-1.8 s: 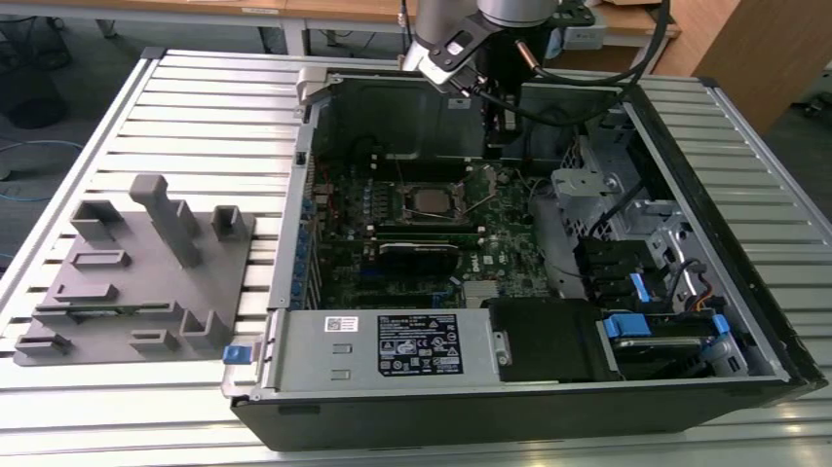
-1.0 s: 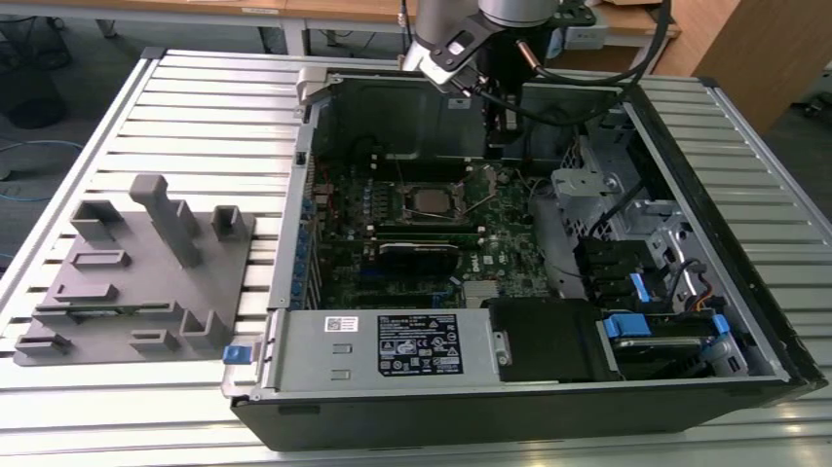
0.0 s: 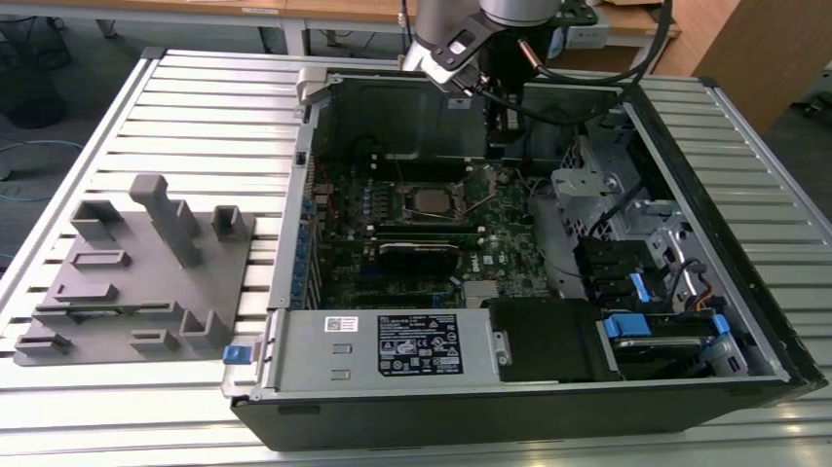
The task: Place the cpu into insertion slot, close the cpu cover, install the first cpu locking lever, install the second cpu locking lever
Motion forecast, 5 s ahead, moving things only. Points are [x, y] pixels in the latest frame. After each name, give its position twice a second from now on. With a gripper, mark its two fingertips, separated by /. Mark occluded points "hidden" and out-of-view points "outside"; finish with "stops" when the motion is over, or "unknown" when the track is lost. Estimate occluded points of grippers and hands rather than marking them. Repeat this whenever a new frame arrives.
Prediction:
gripper: [493, 169]/[493, 168] [493, 169]/[493, 168] [498, 169]/[498, 169] [504, 170]/[504, 170] [503, 170]/[503, 170] [502, 170]/[501, 170] [505, 171]/[504, 170] stops

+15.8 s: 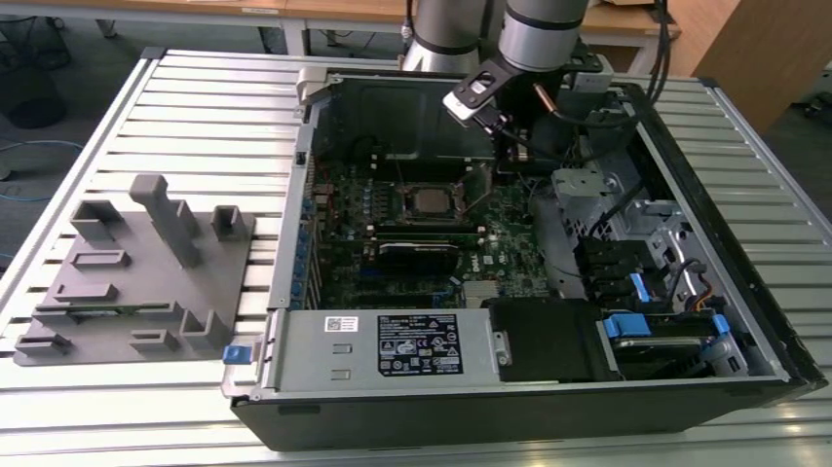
metal cpu locking lever: [478, 191] [472, 189] [467, 187] [467, 187] [466, 187] [464, 187] [462, 187] [459, 187] [450, 192] [438, 204] [438, 204]
gripper: [499, 192]/[498, 191] [490, 192]/[489, 191] [482, 192]/[482, 192] [482, 192]/[482, 192] [482, 192]/[482, 192] [481, 192]/[481, 192] [478, 192]/[478, 192] [472, 193]/[472, 193] stops

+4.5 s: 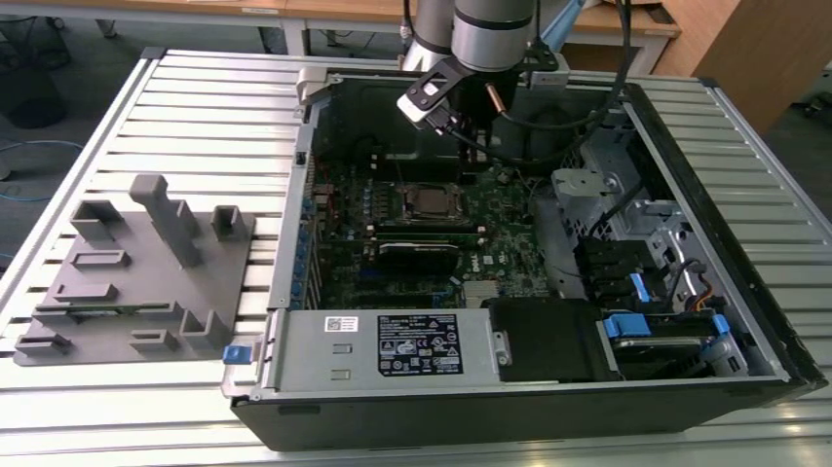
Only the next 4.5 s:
gripper: [467, 193]/[467, 193] [466, 193]/[466, 193] [466, 194]/[466, 193] [466, 194]/[466, 193] [465, 194]/[465, 193] [461, 194]/[461, 193] [454, 194]/[454, 193] [445, 194]/[445, 193] stops

